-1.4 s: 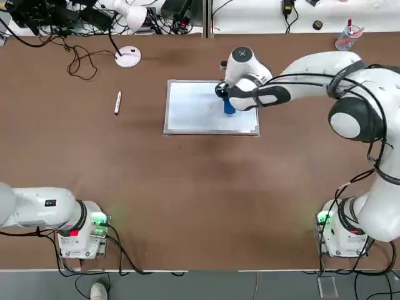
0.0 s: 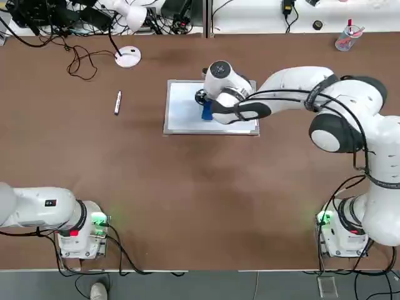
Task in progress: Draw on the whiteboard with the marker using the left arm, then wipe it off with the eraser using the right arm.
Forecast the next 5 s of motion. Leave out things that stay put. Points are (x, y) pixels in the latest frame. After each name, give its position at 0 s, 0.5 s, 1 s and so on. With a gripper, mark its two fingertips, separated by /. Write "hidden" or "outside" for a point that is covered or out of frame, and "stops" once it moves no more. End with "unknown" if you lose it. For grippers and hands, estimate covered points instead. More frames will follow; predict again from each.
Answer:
blue eraser: (208, 110) (206, 108) (204, 106) (221, 88) (246, 76) (284, 71) (305, 77) (322, 86) (326, 91) (320, 98) (321, 99)
right gripper: (202, 106)/(214, 108) (200, 104)/(212, 106) (199, 103)/(210, 104) (215, 84)/(228, 85) (240, 71)/(253, 71) (276, 69)/(290, 66) (298, 75)/(311, 72) (315, 84)/(328, 82) (319, 88)/(332, 87) (313, 95)/(326, 94) (314, 97)/(328, 96)

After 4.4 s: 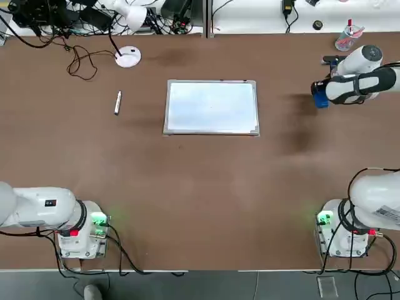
right gripper: (313, 95)/(326, 94) (314, 97)/(327, 96) (315, 97)/(328, 96) (316, 97)/(329, 96) (315, 96)/(332, 96) (315, 92)/(339, 92) (322, 75)/(347, 74) (329, 58)/(354, 55) (341, 42)/(367, 39) (360, 28)/(388, 27) (365, 19)/(394, 21)

